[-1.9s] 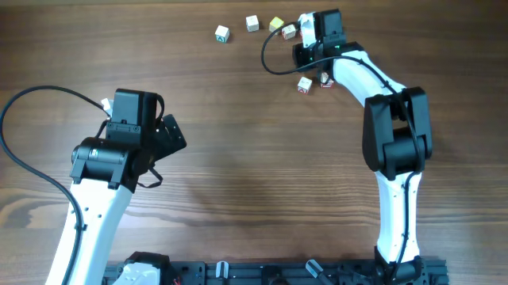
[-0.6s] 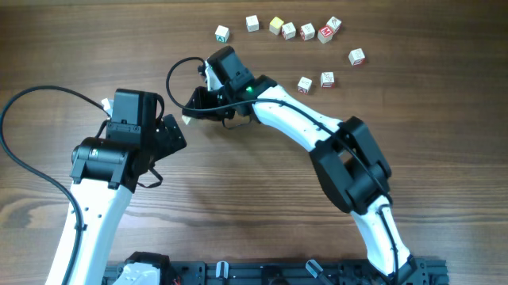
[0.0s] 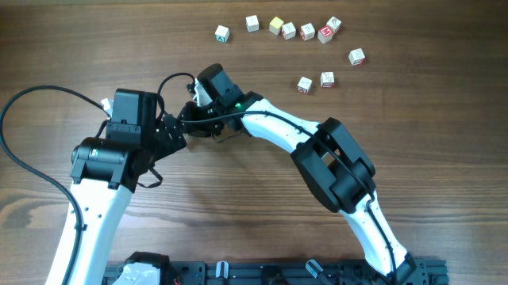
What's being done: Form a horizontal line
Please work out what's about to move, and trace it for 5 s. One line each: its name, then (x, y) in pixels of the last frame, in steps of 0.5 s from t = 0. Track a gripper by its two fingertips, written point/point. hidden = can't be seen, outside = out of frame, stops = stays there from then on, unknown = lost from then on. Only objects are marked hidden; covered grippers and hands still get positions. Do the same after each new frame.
red M letter block: (325, 34) (325, 34) (325, 34) (325, 34) hidden (325, 34) (325, 34) hidden hidden (264, 89) (234, 119)
robot's left gripper: (130, 152)/(171, 134) (130, 152)/(171, 134) (130, 152)/(171, 134) (130, 152)/(171, 134) (130, 152)/(171, 134) (130, 152)/(171, 134) (130, 152)/(171, 134) (130, 152)/(171, 134) (130, 152)/(171, 134) (143, 138)/(183, 120) (77, 170)/(103, 133)
robot's right gripper: (173, 130)/(180, 131) (177, 124)/(184, 126) (167, 124)/(188, 130) (211, 80)/(231, 95) (296, 6)/(327, 21) (307, 7)/(343, 19) (314, 23)/(335, 42) (320, 28)/(331, 41) (324, 40)/(330, 43) (281, 75)/(288, 76) (232, 113)/(239, 113)

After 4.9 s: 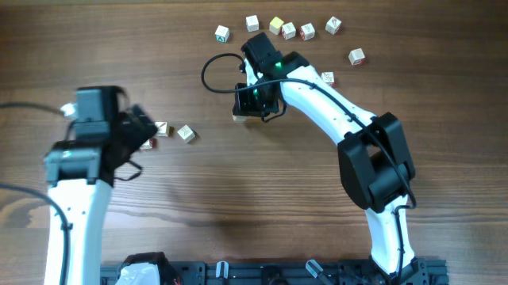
red M letter block: (240, 115) (219, 129) (210, 138) hidden hidden (198, 138) stops
robot's left gripper: (110, 151)/(146, 123) (61, 193)/(77, 152) (66, 185)/(83, 148) (64, 182)/(81, 146) (64, 182)/(81, 145) (65, 179)/(80, 148) (81, 167)/(81, 167) (79, 172)/(84, 163) stops
robot's right gripper: (237, 112)/(244, 113) (220, 124)/(227, 124) (208, 135)/(215, 134) (198, 139)/(206, 138) (186, 136)/(212, 135) (208, 118)/(236, 121) (227, 127)/(232, 127) (208, 148)/(211, 147) (211, 147)/(211, 147) (193, 154)/(193, 154) (200, 160)/(200, 160)

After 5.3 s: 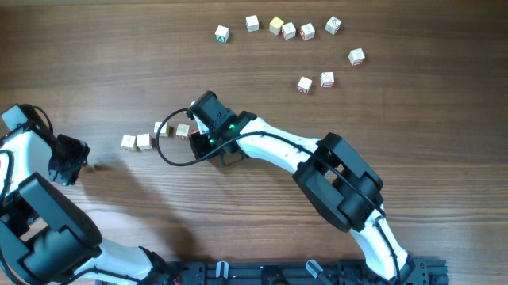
robot's left gripper: (77, 175)/(85, 159) (77, 176)/(86, 159) (78, 181)/(93, 148) (90, 161)/(90, 161) (97, 158)/(97, 158) (89, 161)/(89, 161) (94, 78)/(94, 78) (157, 92)/(157, 92) (161, 107)/(161, 107) (162, 109)/(162, 109) (163, 118)/(163, 118)
robot's right gripper: (196, 150)/(196, 150) (191, 145)/(191, 145) (214, 156)/(214, 156) (220, 151)/(220, 151) (210, 120)/(210, 120) (189, 86)/(189, 86) (233, 86)/(233, 86) (258, 88)/(262, 87) stops

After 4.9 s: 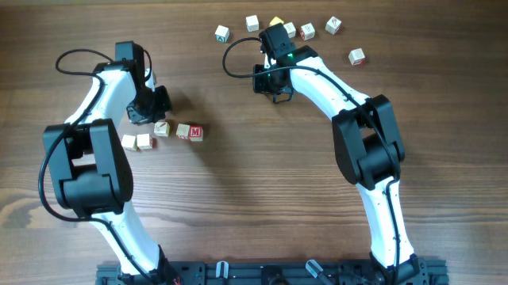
white block with yellow side: (162, 129) (162, 132) (162, 134) (163, 136) (162, 137) (162, 139) (158, 141) stops
robot's left gripper: (163, 117)/(163, 117) (164, 120)/(164, 120) (164, 124)/(164, 124) (164, 118)/(164, 118) (171, 124)/(171, 124) (171, 133)/(171, 133) (170, 140)/(170, 140) (168, 143)/(168, 143) (170, 133)/(170, 133) (195, 96)/(195, 96) (187, 118)/(187, 118)

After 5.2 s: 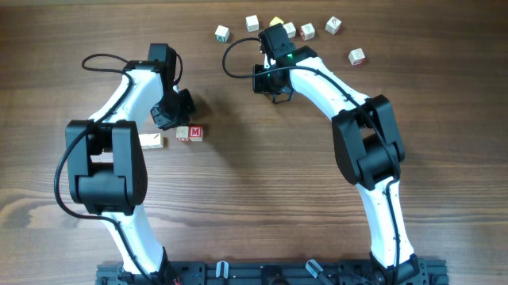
white block with red side: (183, 134) (183, 137) (182, 139) (179, 142) (175, 143) hidden hidden hidden hidden hidden (170, 140)
robot's left gripper: (185, 124)/(185, 124) (186, 117)/(186, 117) (189, 130)/(189, 130) (188, 140)/(188, 140) (185, 145)/(186, 145) (183, 148)/(183, 148) (181, 159)/(181, 159) (180, 152)/(180, 152) (174, 151)/(174, 151) (175, 150)/(175, 150) (137, 121)/(137, 121)
robot's right gripper: (261, 87)/(263, 87) (261, 87)/(263, 87) (261, 87)/(263, 87) (261, 87)/(263, 87) (261, 87)/(263, 87) (261, 87)/(263, 87) (261, 87)/(263, 87) (261, 87)/(263, 87) (261, 87)/(263, 87) (262, 87)/(263, 87) (261, 96)/(268, 96)

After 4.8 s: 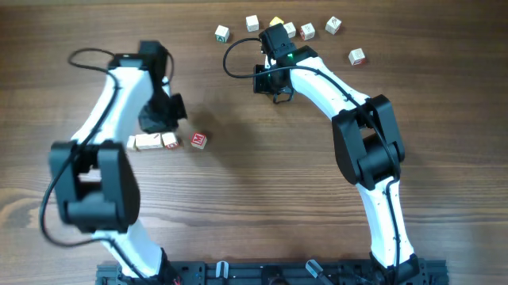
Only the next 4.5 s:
red M letter block: (198, 141) (198, 141) (198, 141) (198, 141) (196, 140) (193, 139) (193, 139) (192, 139) (189, 139) (186, 139)
robot's left gripper: (173, 131)/(173, 131) (102, 133)/(102, 133) (108, 154)/(108, 154) (112, 152)/(112, 152) (116, 153)/(116, 153) (117, 149)/(117, 149) (115, 142)/(115, 142) (121, 143)/(121, 143) (123, 146)/(123, 146) (123, 147)/(123, 147)
robot's right gripper: (262, 88)/(263, 88) (254, 105)/(268, 105) (244, 132)/(245, 132) (210, 149)/(211, 149) (203, 142)/(203, 142) (203, 142)/(203, 142) (203, 143)/(203, 143) (203, 143)/(203, 143) (193, 140)/(193, 140) (203, 139)/(203, 139)

